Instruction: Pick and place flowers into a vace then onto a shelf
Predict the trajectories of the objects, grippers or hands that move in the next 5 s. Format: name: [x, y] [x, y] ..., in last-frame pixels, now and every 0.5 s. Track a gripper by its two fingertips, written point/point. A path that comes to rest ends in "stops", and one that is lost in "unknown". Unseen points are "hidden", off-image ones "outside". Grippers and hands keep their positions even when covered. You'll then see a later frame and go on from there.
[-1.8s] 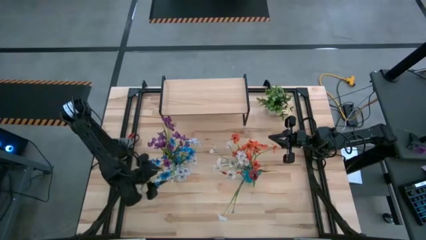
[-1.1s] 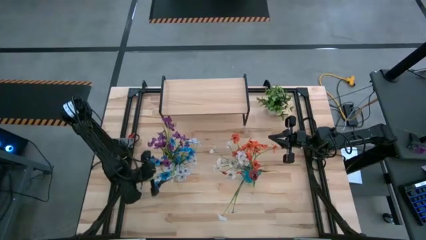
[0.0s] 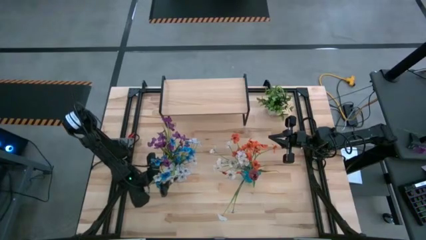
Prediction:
clear vase with purple, blue and white flowers: [173, 154] [173, 151] [172, 149] [171, 143] [171, 118] [175, 83] [170, 68] [167, 65] stops
robot's left gripper: [174, 163]/[179, 177] [175, 161]/[180, 172] [176, 161]/[179, 168] [179, 155]/[183, 162] [178, 127]/[184, 132] [179, 96]/[185, 100] [174, 85]/[181, 88] [173, 84]/[180, 86] [175, 85]/[182, 87] [173, 85]/[183, 88] [166, 86]/[177, 90]

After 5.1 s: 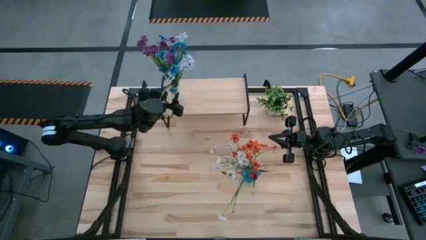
robot's left gripper: [166, 87]/[177, 91] [168, 92]/[178, 99] [174, 115]/[181, 124] [183, 147]/[183, 151] [177, 140]/[177, 140] [167, 137]/[167, 137] stops
robot's right gripper: [268, 137]/[268, 137] [268, 137]/[268, 137] [268, 137]/[268, 137] [268, 137]/[268, 137] [268, 137]/[268, 137] [268, 135]/[268, 132] [267, 155]/[265, 141] [267, 169]/[263, 155] [260, 173]/[255, 159] [249, 178]/[245, 164] [248, 179]/[244, 165]

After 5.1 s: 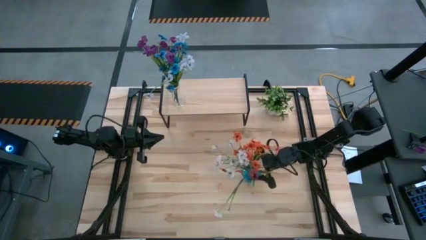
teal vase with orange and white flowers: [244, 165] [242, 159] [239, 148] [232, 114] [225, 76] [215, 69] stops
robot's right gripper: [248, 178]/[244, 165] [247, 175]/[245, 167] [239, 168]/[238, 159] [226, 123]/[228, 114] [222, 91]/[225, 83] [214, 89]/[217, 82] [214, 89]/[217, 81] [221, 90]/[224, 79] [244, 114]/[246, 103] [263, 135]/[264, 124] [266, 138]/[268, 128]

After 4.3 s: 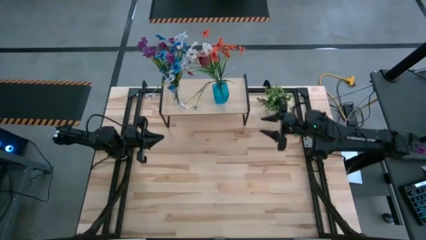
robot's right gripper: [259, 128]/[260, 118] [266, 139]/[267, 129] [266, 138]/[268, 128] [267, 138]/[268, 130] [267, 137]/[267, 137] stops

